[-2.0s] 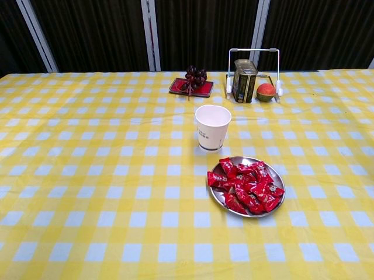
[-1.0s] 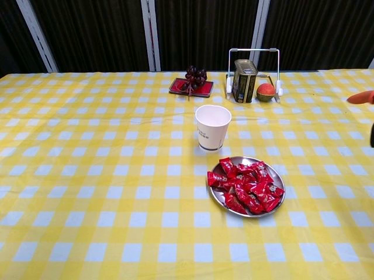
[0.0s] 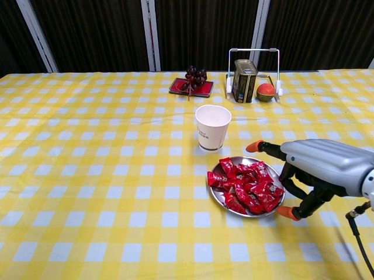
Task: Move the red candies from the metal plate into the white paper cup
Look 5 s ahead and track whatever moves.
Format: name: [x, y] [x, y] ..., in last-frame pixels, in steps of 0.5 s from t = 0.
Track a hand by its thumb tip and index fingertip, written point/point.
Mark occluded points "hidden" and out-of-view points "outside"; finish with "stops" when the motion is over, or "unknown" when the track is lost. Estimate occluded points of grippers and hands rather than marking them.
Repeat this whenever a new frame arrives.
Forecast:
red wrapped candy: [247, 170] [247, 170] [245, 167] [246, 169] [247, 170] [244, 169] [246, 172] [242, 167] [233, 136] [222, 104] [219, 105]
red wrapped candy: [262, 173] [261, 173] [258, 170] stops
red wrapped candy: [228, 168] [228, 168] [228, 167] [229, 172] [230, 174] [230, 174] [224, 176] [222, 177] [230, 174] stops
red wrapped candy: [244, 181] [244, 181] [244, 181] [244, 182] [238, 185] [237, 187] [236, 191] stops
red wrapped candy: [231, 185] [231, 185] [228, 184] [220, 186] [218, 187] [219, 189] [224, 195] stops
red wrapped candy: [235, 203] [235, 203] [233, 202] [230, 201] [227, 199] [228, 200] [236, 205] stops
red wrapped candy: [248, 199] [248, 199] [245, 196] [240, 193] [242, 197] [247, 204] [251, 199] stops
robot hand with orange fingertips: [276, 210]/[246, 149] [260, 208]/[236, 153] [252, 208]/[231, 161] [248, 197]/[234, 167] [247, 185]/[236, 170] [247, 177]/[235, 168] [248, 169]/[243, 178] [245, 162]/[240, 171] [239, 127]/[232, 138] [227, 93]/[221, 106] [223, 95]/[218, 108]

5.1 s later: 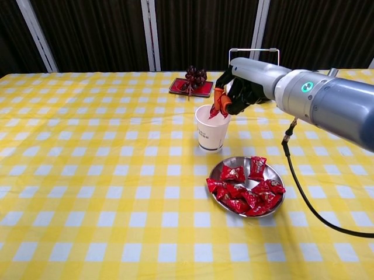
red wrapped candy: [219, 107] [209, 115] hidden hidden hidden hidden hidden hidden hidden hidden hidden
red wrapped candy: [275, 187] [275, 187] [275, 187] [275, 187] [275, 187] [275, 187] [275, 187] [275, 188] [272, 185] [257, 161] [232, 119]
red wrapped candy: [257, 168] [257, 168] [257, 168] [257, 168] [257, 168] [257, 168] [257, 168] [258, 169] [261, 172] stops
red wrapped candy: [217, 186] [217, 186] [217, 186] [217, 186] [217, 186] [217, 186] [217, 186] [217, 183] [217, 177] stops
red wrapped candy: [224, 195] [224, 195] [224, 195] [224, 195] [224, 195] [224, 195] [224, 195] [222, 192] [219, 187] stops
red wrapped candy: [236, 205] [236, 205] [236, 205] [236, 205] [236, 205] [236, 205] [236, 205] [234, 203] [229, 199] stops
robot hand with orange fingertips: [223, 97]/[217, 110] [213, 105]/[207, 117] [204, 109]/[195, 104] [210, 119]/[198, 100] [247, 163]/[228, 136] [278, 197]/[256, 169] [279, 196]/[261, 173] [276, 197]/[265, 183] [269, 191]/[265, 187] [255, 166]/[250, 163] [231, 123]/[227, 121]

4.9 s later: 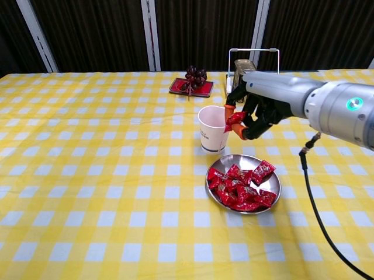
red wrapped candy: [234, 121] [224, 108] [213, 125] [212, 126] [212, 126] [212, 126] [212, 126] [212, 126] [212, 126] [212, 126] hidden
red wrapped candy: [233, 184] [233, 184] [233, 184] [233, 184] [233, 184] [233, 184] [230, 178] [229, 175] stops
red wrapped candy: [219, 186] [219, 186] [219, 186] [219, 186] [219, 186] [219, 186] [220, 185] [221, 189] [222, 191] stops
red wrapped candy: [228, 197] [228, 197] [228, 197] [228, 197] [228, 197] [228, 197] [233, 199] [237, 202] [236, 187] [228, 154] [214, 122]
red wrapped candy: [246, 194] [246, 194] [246, 194] [246, 194] [246, 194] [246, 194] [244, 186] [242, 189] [241, 173] [235, 140] [221, 109]
robot hand with orange fingertips: [233, 125]/[228, 123] [223, 112]/[220, 111] [219, 116]/[208, 101] [224, 120]/[209, 86] [266, 191]/[241, 148] [252, 203]/[232, 171] [247, 201]/[230, 171] [244, 198]/[239, 184] [243, 181]/[241, 170] [235, 148]/[234, 138] [221, 117]/[221, 108]

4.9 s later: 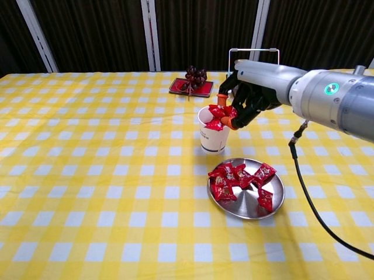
red wrapped candy: [218, 176] [218, 176] [218, 176] [218, 176] [218, 176] [218, 176] [218, 176] [218, 176] [223, 182] [221, 184] [221, 185]
red wrapped candy: [230, 174] [230, 174] [230, 174] [230, 174] [230, 174] [230, 174] [230, 174] [230, 174] [236, 181] stops
red wrapped candy: [224, 193] [224, 193] [224, 193] [224, 193] [224, 193] [224, 193] [224, 193] [224, 193] [227, 197] [227, 198] [230, 200]
red wrapped candy: [215, 124] [212, 113] [213, 122] [214, 125] stops
red wrapped candy: [221, 111] [217, 101] [217, 110] [219, 120] stops
robot hand with orange fingertips: [221, 120]/[221, 110] [217, 108]/[218, 100] [219, 116]/[217, 108] [217, 114]/[209, 106] [222, 119]/[211, 105] [251, 175]/[233, 150] [248, 205]/[229, 171] [239, 202]/[222, 165] [237, 201]/[225, 173] [233, 204]/[221, 176] [234, 208]/[221, 178]

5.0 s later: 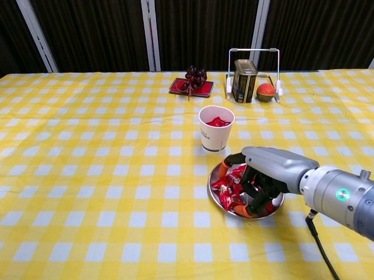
red wrapped candy: [221, 185] [215, 185] [211, 184] [214, 186] [218, 190] stops
red wrapped candy: [230, 200] [229, 196] [228, 191] [228, 174] [225, 141] [221, 110] [225, 110] [222, 115] stops
robot hand with orange fingertips: [234, 208]/[221, 178] [232, 203]/[225, 185] [231, 197]/[227, 184] [229, 180]/[226, 169] [226, 146]/[223, 136] [222, 115]/[219, 106] [226, 112]/[220, 104] [231, 124]/[221, 102] [248, 170]/[232, 147] [244, 198]/[228, 174] [239, 201]/[228, 182]

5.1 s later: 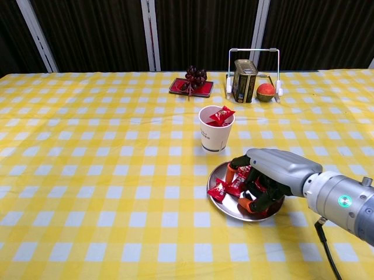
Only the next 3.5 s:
round metal plate: [246, 190] [252, 195] stops
red wrapped candy: [218, 190] [232, 206] stops
red wrapped candy: [236, 186] [243, 193] [243, 185] [239, 160] [232, 131] [228, 118] [223, 115] [222, 114]
red wrapped candy: [264, 205] [273, 207] [274, 205] stops
robot hand with orange fingertips: [238, 201]/[228, 183] [238, 198]/[236, 195] [235, 191]/[237, 187] [232, 166]/[233, 162] [226, 136]/[227, 133] [222, 123]/[223, 120] [219, 124]/[215, 115] [215, 121]/[207, 103]

